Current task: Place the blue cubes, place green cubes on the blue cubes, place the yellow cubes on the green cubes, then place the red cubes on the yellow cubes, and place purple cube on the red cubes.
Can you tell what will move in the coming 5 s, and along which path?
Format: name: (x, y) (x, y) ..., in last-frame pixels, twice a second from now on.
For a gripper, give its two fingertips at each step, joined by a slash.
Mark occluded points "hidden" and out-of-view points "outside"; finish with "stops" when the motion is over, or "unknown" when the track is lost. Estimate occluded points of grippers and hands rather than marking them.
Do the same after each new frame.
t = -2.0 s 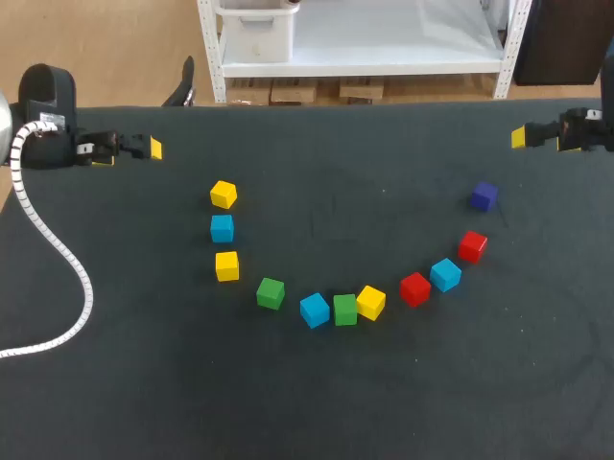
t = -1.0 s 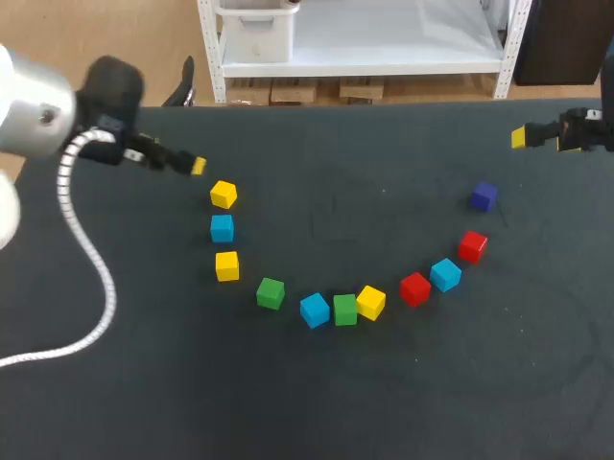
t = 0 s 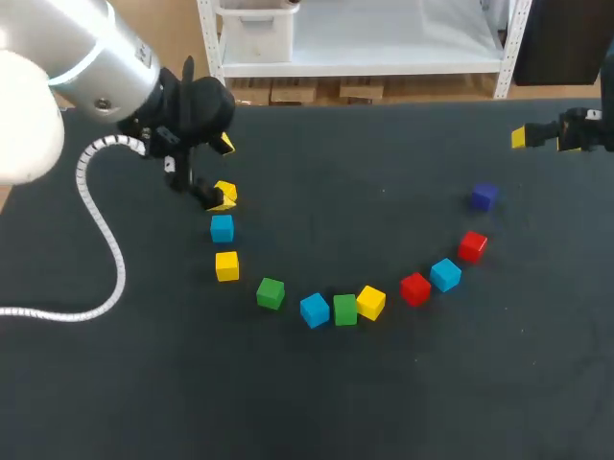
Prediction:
robot's left gripper: (229, 153)/(229, 204) (258, 163)/(242, 212) (298, 211)/(260, 254) (316, 248)/(271, 285) (330, 277)/(282, 310) (335, 291)/(288, 320) (335, 284)/(287, 315) (334, 279)/(287, 311) (333, 276)/(286, 309) (332, 275)/(285, 307) (334, 270)/(288, 301)
robot's right gripper: (517, 143)/(560, 146) (517, 143)/(560, 146) (517, 143)/(560, 146) (517, 143)/(560, 146) (517, 143)/(560, 146) (517, 143)/(560, 146) (521, 161)/(556, 142) (554, 197)/(564, 161) (566, 199)/(548, 159) (566, 191)/(546, 157) (558, 192)/(544, 153)

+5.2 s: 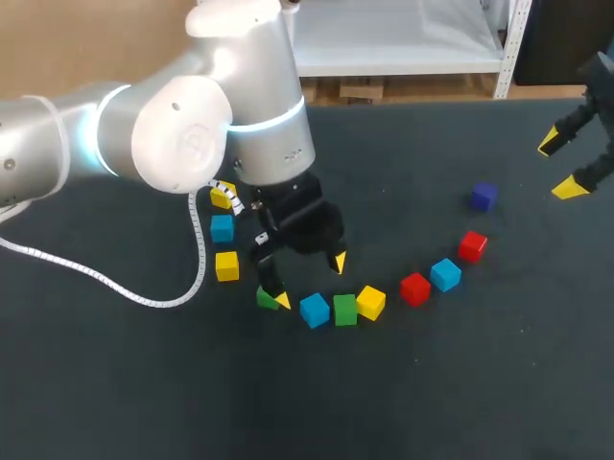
blue cube: (315, 310) (315, 310) (316, 309) (320, 291) (317, 239) (342, 225) stops
robot's left gripper: (336, 271)/(289, 302) (332, 284)/(297, 308) (322, 299)/(302, 312) (323, 281)/(309, 293) (314, 229)/(306, 243) (337, 217)/(335, 231) stops

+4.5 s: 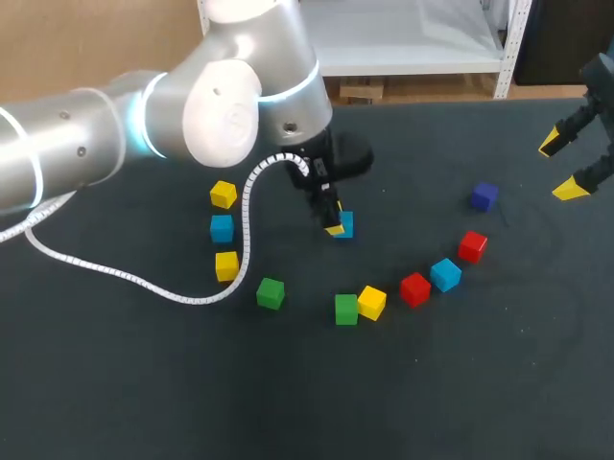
robot's left gripper: (337, 218)/(337, 231) (337, 219)/(338, 232) (336, 220)/(337, 233) (336, 220)/(336, 233) (335, 221)/(336, 234) (335, 209)/(336, 246) (338, 219)/(338, 233) (335, 219)/(336, 232) (336, 221)/(336, 234) (336, 217)/(336, 243) (325, 198)/(327, 236)

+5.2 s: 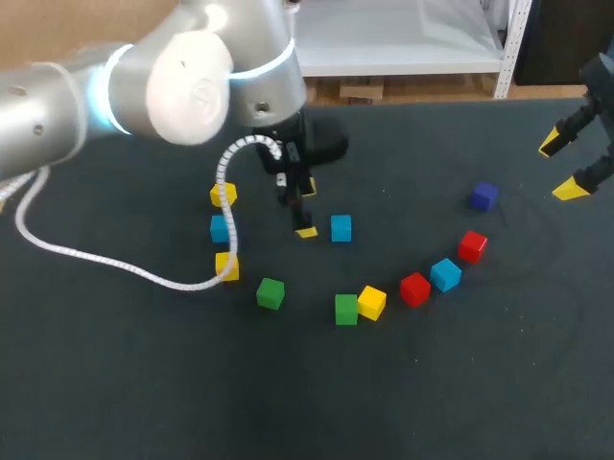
blue cube: (222, 228) (222, 228) (222, 228) (222, 228) (222, 228) (246, 225) (270, 222) (293, 221) (305, 222) (312, 223) (312, 226)
robot's left gripper: (309, 195)/(309, 233) (256, 199)/(258, 239) (234, 201)/(235, 241) (220, 205)/(220, 245) (219, 214)/(217, 245) (223, 221)/(222, 234) (262, 210)/(261, 225) (292, 215)/(291, 229) (305, 215)/(303, 228) (308, 220)/(307, 232) (307, 220)/(306, 233)

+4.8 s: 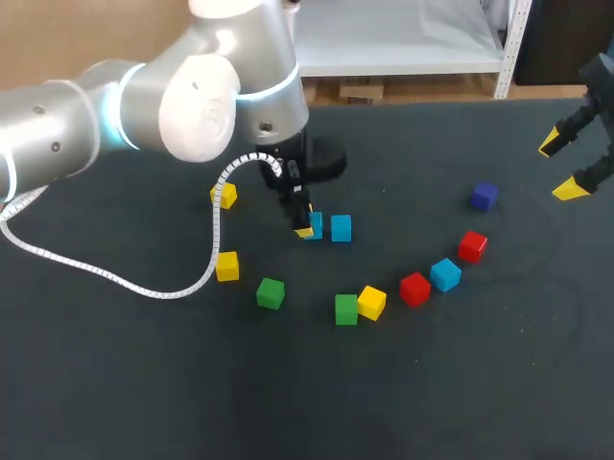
robot's left gripper: (307, 220)/(307, 233) (306, 221)/(306, 234) (305, 223)/(304, 236) (305, 223)/(305, 236) (305, 223)/(305, 236) (306, 216)/(305, 246) (296, 200)/(296, 237) (257, 190)/(256, 228) (211, 188)/(207, 230) (196, 183)/(191, 227) (193, 183)/(189, 226)

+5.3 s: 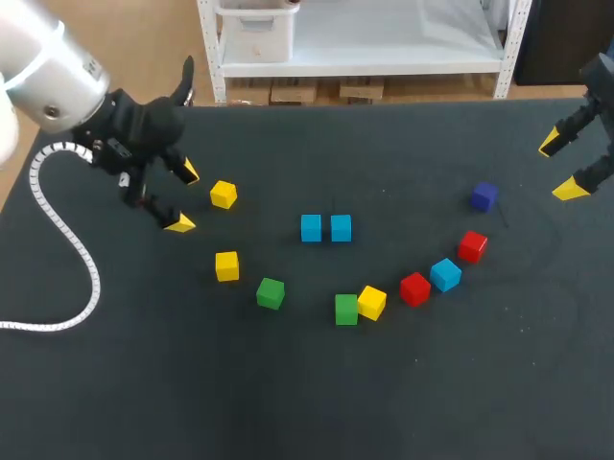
blue cube: (445, 275) (445, 275) (445, 275) (445, 275) (445, 275) (445, 275) (445, 275) (441, 267) (435, 239) (405, 228) (390, 229)
robot's right gripper: (558, 194)/(545, 154) (563, 198)/(542, 156) (536, 230)/(489, 194) (499, 261)/(446, 230) (474, 288)/(428, 252) (471, 284)/(431, 247) (466, 286)/(431, 252) (452, 277)/(439, 264) (446, 248)/(439, 235) (411, 237)/(408, 223) (390, 233)/(387, 219)

